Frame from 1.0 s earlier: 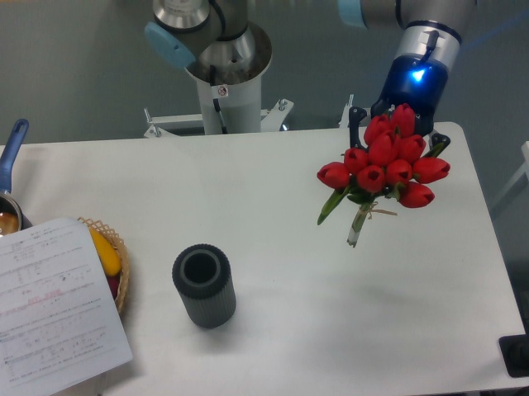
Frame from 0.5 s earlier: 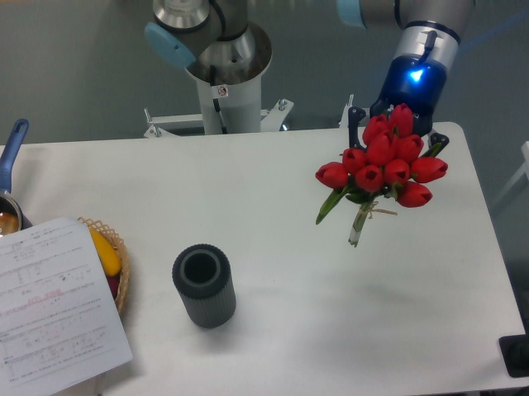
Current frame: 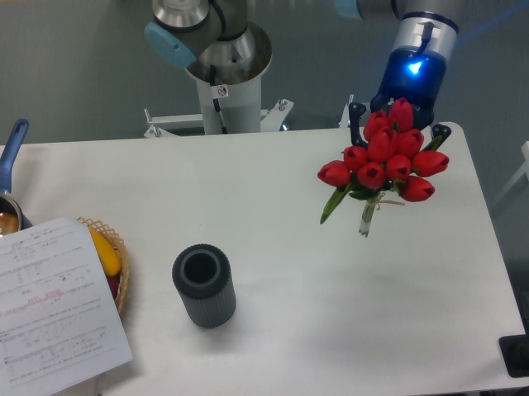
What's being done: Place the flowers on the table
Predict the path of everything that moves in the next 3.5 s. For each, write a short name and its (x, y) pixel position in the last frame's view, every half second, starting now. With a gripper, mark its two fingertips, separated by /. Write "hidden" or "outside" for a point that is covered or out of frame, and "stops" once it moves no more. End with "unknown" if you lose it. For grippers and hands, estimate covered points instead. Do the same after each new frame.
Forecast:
red tulip bouquet: (384, 163) (362, 193) (340, 224) (323, 250) (321, 274) stops
gripper: (392, 190)/(362, 181) (400, 188)/(371, 184) (368, 220)/(345, 213) (343, 244)/(326, 233) (345, 253)/(318, 234) (356, 249)/(316, 228) (409, 207)/(353, 199) (440, 169)/(383, 158)

